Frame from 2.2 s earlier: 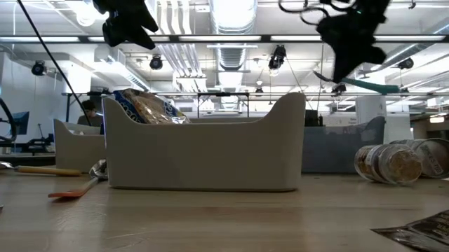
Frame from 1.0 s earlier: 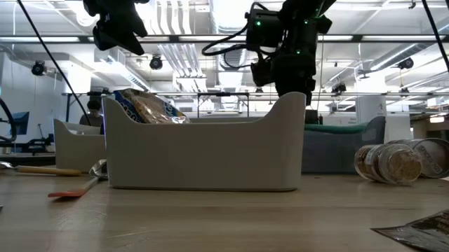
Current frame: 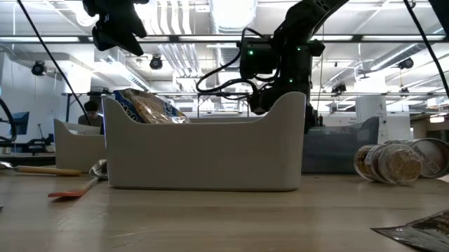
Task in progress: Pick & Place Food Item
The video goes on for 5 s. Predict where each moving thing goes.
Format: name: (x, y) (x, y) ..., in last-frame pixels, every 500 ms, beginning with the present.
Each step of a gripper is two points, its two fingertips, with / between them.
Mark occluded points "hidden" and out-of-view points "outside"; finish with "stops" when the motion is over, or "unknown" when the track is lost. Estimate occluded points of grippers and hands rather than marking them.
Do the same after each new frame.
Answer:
green-handled knife: (319, 155) (317, 162) (316, 164) stops
translucent gray bin: (314, 146) (315, 143) (314, 144) (304, 146) stops
black and yellow snack canister: (420, 158) (420, 158) (420, 158) (420, 158) (420, 158) (420, 158) (420, 158) (420, 158) (421, 156) (422, 138) (394, 69)
robot's left gripper: (141, 54)/(143, 37) (141, 54)/(143, 37) (141, 54)/(143, 37) (141, 54)/(143, 37) (142, 53)/(143, 36) (153, 44)/(151, 26) (156, 41)/(153, 24) (155, 41)/(152, 24) (154, 41)/(152, 23) (154, 42)/(153, 22) (177, 16)/outside
robot's right gripper: (288, 161)/(289, 161) (292, 168)/(292, 168) (287, 164)/(292, 164) (286, 145)/(296, 147) (307, 83)/(323, 90) (379, 70)/(406, 73) (396, 124)/(430, 125) (397, 158)/(430, 160) (394, 170)/(415, 173) (399, 153)/(419, 158) (387, 62)/(400, 75)

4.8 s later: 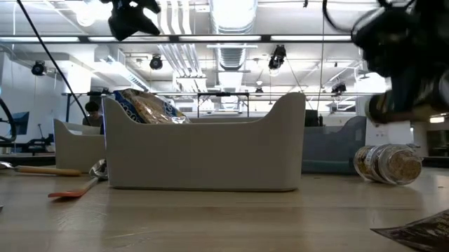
black and yellow snack canister: (414, 101) (365, 21) hidden hidden hidden hidden (240, 0) (198, 26) (153, 70) (132, 89) (109, 95)
robot's left gripper: (160, 31)/(159, 11) (192, 15)/outside outside outside outside outside outside (192, 19)/outside (155, 67)/(159, 57) (136, 85)/(139, 75) (121, 88)/(121, 79)
robot's right gripper: (401, 105)/(418, 114) (349, 17)/(357, 34) outside outside outside outside outside outside outside/(284, 11) outside outside

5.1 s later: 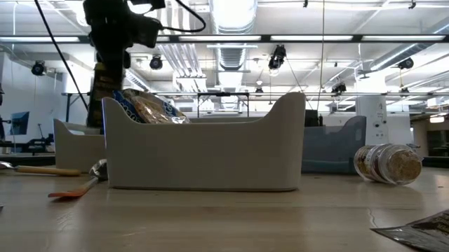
black and yellow snack canister: (104, 97) (94, 116) (96, 128) (93, 132) (91, 135) stops
robot's left gripper: (117, 92)/(116, 83) (110, 110)/(110, 103) (110, 123)/(111, 118) (104, 130)/(106, 125) (96, 131)/(102, 123) (119, 99)/(127, 84) (135, 78)/(146, 57) stops
robot's right gripper: outside outside outside outside outside outside/(300, 2) outside/(336, 34) outside/(420, 50) outside/(448, 127) outside outside

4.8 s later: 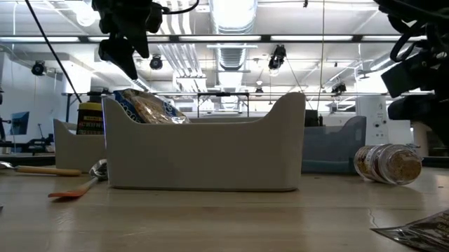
red ramen packet: hidden hidden hidden (422, 72) (349, 16) (252, 11) (211, 52) (204, 85) (195, 90) (197, 98) (199, 106)
robot's left gripper: (135, 78)/(145, 57) (135, 78)/(145, 58) (135, 79)/(144, 58) (135, 78)/(143, 58) (135, 78)/(143, 58) (136, 78)/(143, 57) (135, 66)/(139, 43) (134, 61)/(139, 37) (137, 60)/(141, 35) (139, 58)/(144, 33) (139, 59)/(145, 34)
robot's right gripper: outside outside outside (393, 31)/(393, 31) outside outside (202, 1)/(202, 2) (198, 50)/(198, 50) (187, 41)/(188, 42) (202, 77)/(202, 78) (201, 89)/(201, 90)

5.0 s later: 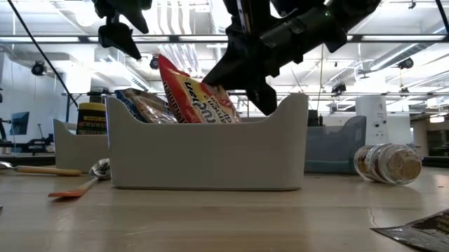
red ramen packet: (199, 106) (196, 109) (193, 112) (190, 115) stops
robot's left gripper: (139, 59)/(145, 34) (139, 59)/(146, 34) (139, 59)/(146, 34) (138, 59)/(146, 34) (132, 62)/(140, 38) (117, 75)/(135, 63) (105, 97)/(128, 91) (101, 115)/(121, 114) (93, 125)/(113, 130) (93, 137)/(114, 143) (91, 148)/(116, 152)
robot's right gripper: (201, 89)/(201, 90) (192, 81)/(192, 82) (185, 68)/(195, 91) (179, 37)/(191, 68) (218, 51)/(232, 70) (258, 61)/(271, 75) (305, 23)/(312, 41) (344, 26)/(352, 47) (381, 34)/(388, 58) (381, 29)/(387, 54) (381, 23)/(384, 50)

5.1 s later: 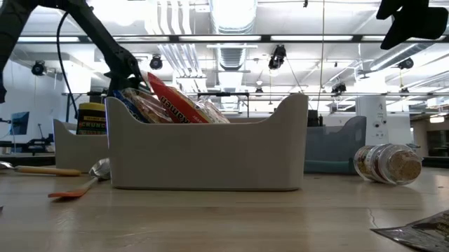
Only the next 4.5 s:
robot's left gripper: (93, 148)/(118, 152) (92, 151)/(108, 153) (87, 154)/(99, 158) (89, 154)/(97, 157) (97, 145)/(106, 146) (147, 92)/(155, 84) (186, 23)/(188, 8) outside outside outside
robot's right gripper: (382, 20)/(385, 48) (384, 19)/(387, 47) (382, 15)/(385, 45) (377, 3)/(378, 37) outside/(346, 18) outside outside/(274, 1) outside outside outside

